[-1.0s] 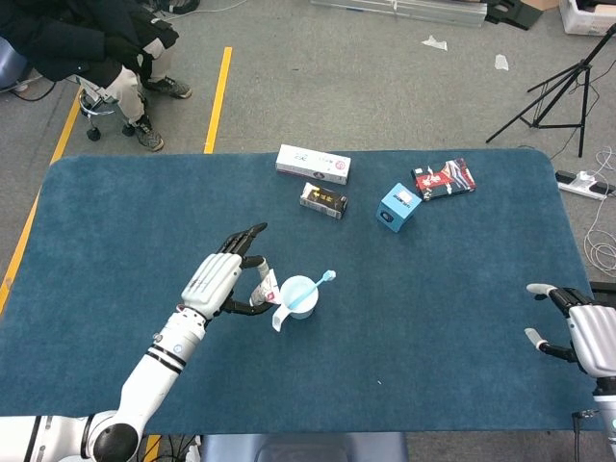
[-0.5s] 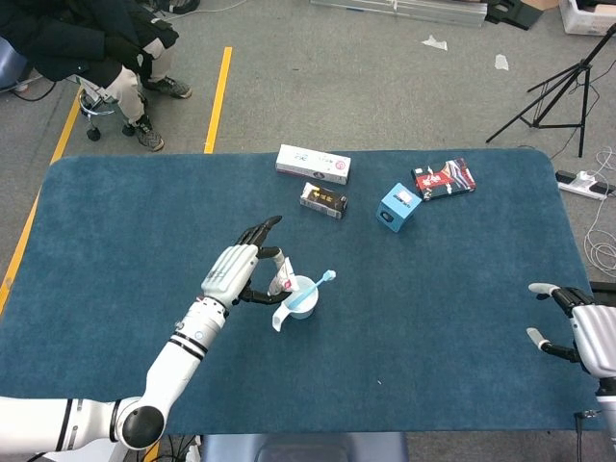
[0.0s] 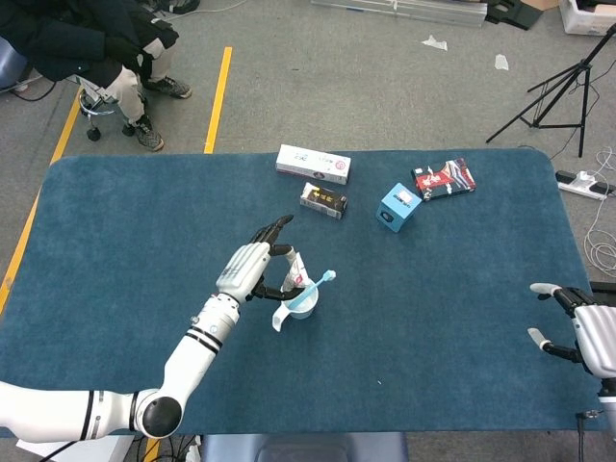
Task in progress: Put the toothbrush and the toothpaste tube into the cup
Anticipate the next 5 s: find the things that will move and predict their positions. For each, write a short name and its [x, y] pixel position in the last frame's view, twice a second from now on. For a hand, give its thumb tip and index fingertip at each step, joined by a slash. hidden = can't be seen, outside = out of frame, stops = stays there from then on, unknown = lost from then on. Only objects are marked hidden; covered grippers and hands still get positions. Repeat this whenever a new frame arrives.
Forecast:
white toothpaste tube: [295, 274] [298, 274] [299, 277] [296, 284] [295, 288] [296, 287] [291, 289] stops
left robot hand: [303, 289]/[293, 263] [306, 287]/[296, 263] [306, 291]/[296, 267] [304, 297]/[293, 274] [302, 303]/[293, 278] [301, 300]/[293, 278] [301, 301]/[301, 276] [296, 301]/[295, 255] [289, 309]/[286, 247] [237, 319]/[235, 249] [169, 328]/[164, 260]

